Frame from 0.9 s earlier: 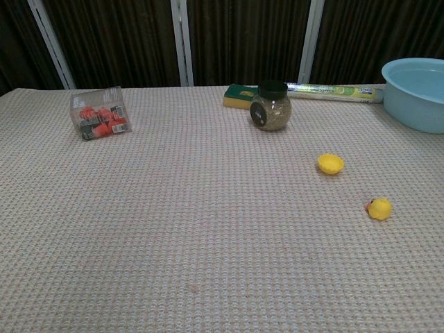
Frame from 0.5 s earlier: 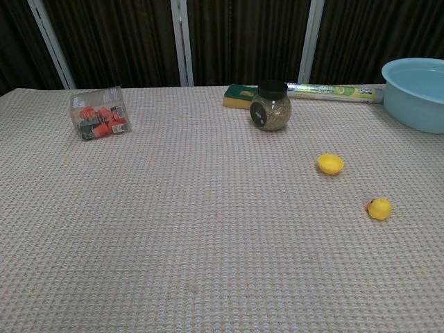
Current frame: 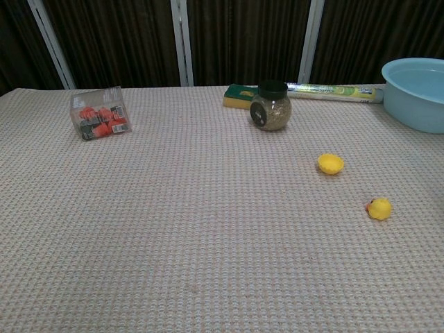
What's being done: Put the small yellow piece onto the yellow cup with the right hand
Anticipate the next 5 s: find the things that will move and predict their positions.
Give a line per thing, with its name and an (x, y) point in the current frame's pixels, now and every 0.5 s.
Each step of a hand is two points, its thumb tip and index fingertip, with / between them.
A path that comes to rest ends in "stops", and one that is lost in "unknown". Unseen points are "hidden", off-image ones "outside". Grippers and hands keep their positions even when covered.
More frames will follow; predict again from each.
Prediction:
right robot hand: outside (438, 243)/(413, 188) (407, 224)/(380, 173) (380, 217)/(358, 173) (371, 213)/(355, 180) (377, 216)/(363, 187) (378, 220)/(366, 193) (377, 220)/(369, 199) (382, 216)/(375, 197) (382, 215)/(375, 196) (381, 217)/(370, 194)

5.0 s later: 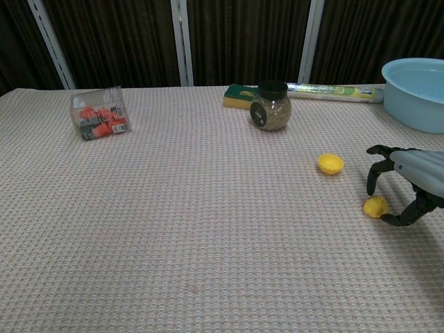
small yellow toy duck: (375, 207) (374, 206) (364, 193) (334, 176) (308, 173) (308, 156) (314, 154) (320, 156) (323, 160) (326, 162) (330, 159)
right robot hand: (381, 217)/(370, 194) (379, 213)/(372, 194) (368, 200)/(363, 181) (338, 182)/(332, 165) (311, 178)/(305, 163) (311, 160)/(305, 145) (317, 159)/(312, 144) (322, 160)/(318, 145) (325, 164)/(321, 149) (329, 166)/(325, 151) (333, 164)/(329, 148)

